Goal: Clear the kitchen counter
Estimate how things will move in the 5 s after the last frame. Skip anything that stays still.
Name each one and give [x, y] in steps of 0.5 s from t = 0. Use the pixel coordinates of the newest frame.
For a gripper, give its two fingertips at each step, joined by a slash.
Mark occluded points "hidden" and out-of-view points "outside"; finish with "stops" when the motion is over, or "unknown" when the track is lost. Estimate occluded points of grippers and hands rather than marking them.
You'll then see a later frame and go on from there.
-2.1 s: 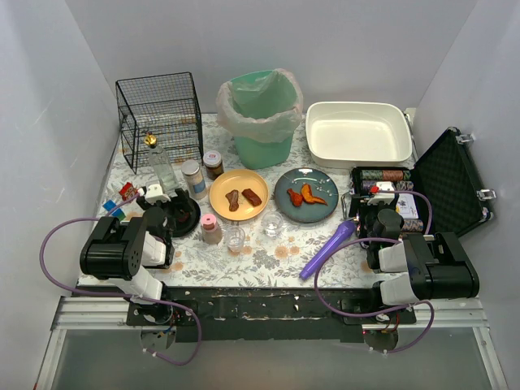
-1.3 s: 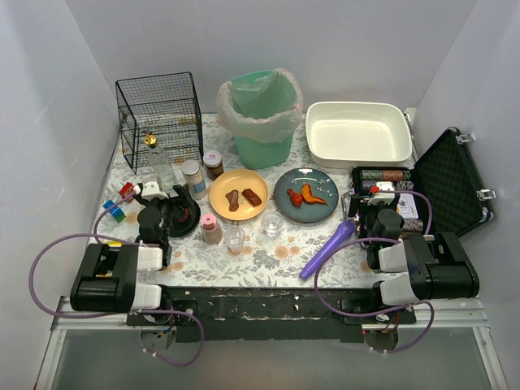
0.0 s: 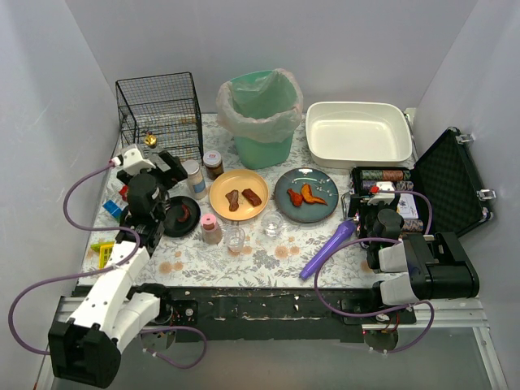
clear glass bottle with gold spout: [161, 167] [161, 167] [161, 167] [161, 167] [161, 167] [160, 164] [156, 147] [156, 114] [163, 98] [168, 97] [171, 104]
robot's left gripper: [148, 169]/[176, 156] [146, 163]/[174, 151] [147, 164]/[175, 154] [143, 161]/[172, 153] [148, 164]/[170, 157] [150, 161]/[167, 156] [144, 147]/[161, 141] [137, 95]/[155, 89] [153, 87]/[170, 83] [158, 81]/[175, 77] [164, 96]/[181, 94]

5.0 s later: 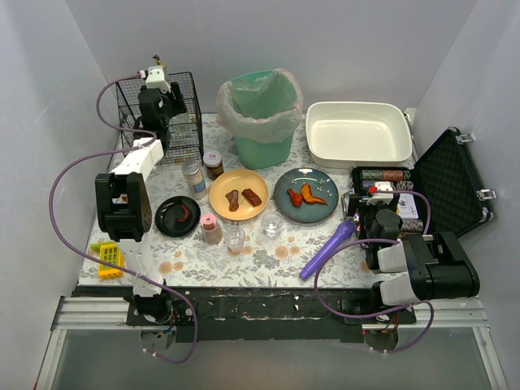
robot's left gripper: [164, 97]/[181, 95] [169, 109]/[185, 108] [163, 107]/[190, 105] [148, 111]/[177, 105] [146, 132]/[174, 122] [164, 149]/[191, 140] [176, 166]/[204, 159] [172, 171]/[200, 165] [179, 172]/[202, 167] [182, 173]/[201, 170] [175, 171]/[192, 168]

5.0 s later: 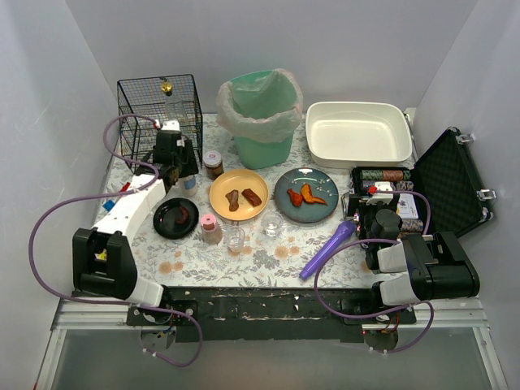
spice shaker with blue label: [186, 175] [146, 133] [142, 117] [148, 108] [158, 118] [162, 123] [167, 130] stops
robot's left gripper: [173, 169]/[190, 165] [129, 124]/[146, 116] [126, 113]/[142, 104] [133, 104]/[148, 96] [146, 116]/[160, 109] [148, 118]/[165, 110] [147, 123]/[168, 113] [138, 135]/[162, 120] [203, 167]/[229, 156] [200, 174]/[224, 161] [200, 172]/[224, 160]

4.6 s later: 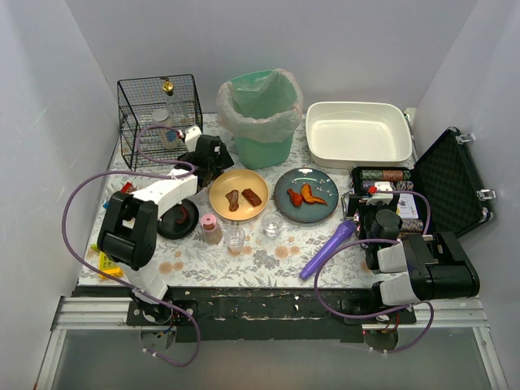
brown jar with white lid: hidden hidden hidden hidden hidden [192, 155] [162, 148] [137, 142] [141, 142] [146, 144] [152, 148]
robot's left gripper: [201, 172]/[225, 159] [200, 170]/[224, 158] [199, 167]/[220, 158] [202, 165]/[219, 159] [198, 164]/[216, 159] [168, 153]/[187, 145] [115, 146]/[131, 133] [120, 143]/[136, 132] [124, 142]/[140, 131] [131, 145]/[146, 135] [140, 146]/[157, 138]

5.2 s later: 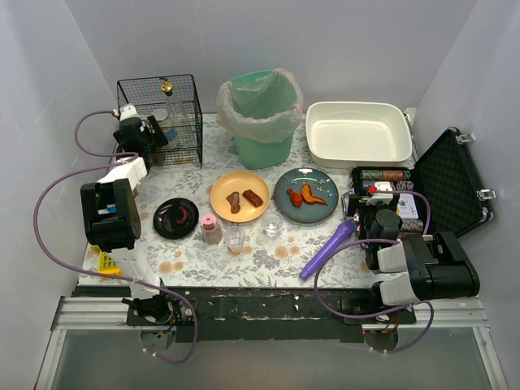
spice jar with pink lid: [210, 229] [210, 229] [210, 229] [210, 229] [211, 229] [213, 229] [214, 228] [214, 228] [214, 227] [210, 203] hidden
robot's left gripper: [137, 146]/[159, 136] [129, 141]/[153, 126] [177, 170]/[204, 158] [184, 214]/[211, 201] [198, 225]/[226, 215] [206, 231]/[227, 225] [207, 230]/[223, 225] [206, 228]/[223, 223] [204, 226]/[225, 220] [204, 215]/[218, 211] [165, 146]/[179, 139]
robot's right gripper: [354, 195]/[381, 194] [354, 195]/[381, 194] [354, 195]/[381, 194] [354, 195]/[381, 194] [354, 195]/[381, 194] [354, 195]/[381, 194] [354, 195]/[381, 194] [353, 172]/[381, 171] [343, 162]/[370, 161] [338, 171]/[362, 168] [328, 175]/[352, 171]

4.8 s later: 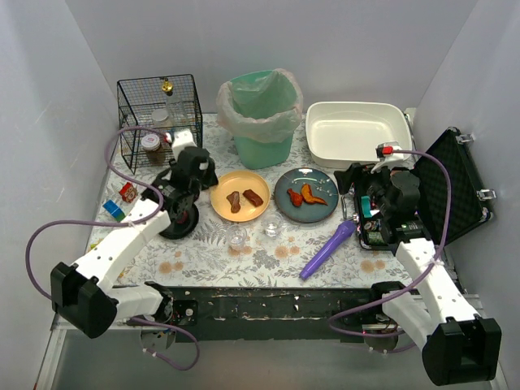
spice jar with pink lid: [205, 180] hidden hidden [184, 147] [184, 147] [184, 147] hidden [184, 147] stops
robot's left gripper: [194, 178]/[209, 173] [166, 136]/[180, 129] [165, 139]/[178, 134] [169, 144]/[182, 140] [173, 146]/[192, 140] [173, 135]/[198, 125] [179, 143]/[204, 130] [225, 186]/[251, 182] [250, 208]/[274, 210] [254, 218]/[273, 220] [263, 218]/[275, 220]
robot's right gripper: [335, 171]/[359, 168] [322, 188]/[345, 185] [305, 208]/[324, 202] [287, 222]/[304, 214] [285, 223]/[303, 215] [285, 223]/[305, 215] [295, 212]/[321, 205] [303, 210]/[330, 205] [305, 211]/[332, 207] [306, 213]/[332, 209] [306, 216]/[332, 213]

